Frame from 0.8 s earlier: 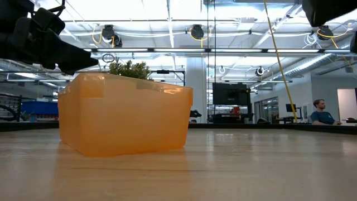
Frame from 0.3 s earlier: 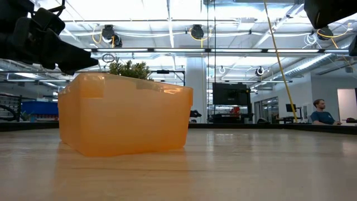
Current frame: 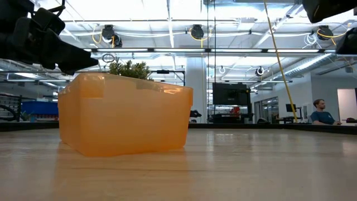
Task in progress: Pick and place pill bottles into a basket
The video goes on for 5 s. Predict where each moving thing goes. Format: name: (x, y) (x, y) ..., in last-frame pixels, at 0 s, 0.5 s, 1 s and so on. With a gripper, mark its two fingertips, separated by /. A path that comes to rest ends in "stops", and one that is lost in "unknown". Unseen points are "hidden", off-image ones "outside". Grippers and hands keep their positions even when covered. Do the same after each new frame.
orange plastic basket: (125, 114) (125, 114) (125, 114) (125, 114) (125, 114) (132, 114) (137, 114) (143, 114) (152, 114) (173, 115) (173, 115)
white pill bottle: hidden (255, 65) (236, 63) (202, 59) (169, 56) (181, 85) (189, 101) (193, 106) (195, 110) hidden hidden
robot's right gripper: outside (313, 58)/(301, 68) (246, 44)/(240, 56) (203, 20)/(199, 32) (181, 30)/(175, 42) (189, 55)/(182, 66) (196, 81)/(188, 88) (205, 91)/(197, 98) (201, 93)/(192, 100) (197, 69)/(184, 86) outside

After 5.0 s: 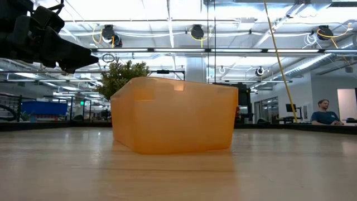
robot's left gripper: (99, 59)/(92, 52) (99, 61)/(91, 55) (99, 61)/(91, 55) (100, 51)/(92, 43) (100, 50)/(93, 41) (100, 52)/(93, 44) (100, 54)/(92, 46) stops
robot's right gripper: outside outside outside/(296, 12) outside/(315, 21) (310, 33)/(284, 51) (278, 53)/(265, 66) (278, 40)/(265, 55) (276, 44)/(267, 57) (273, 55)/(267, 67) stops

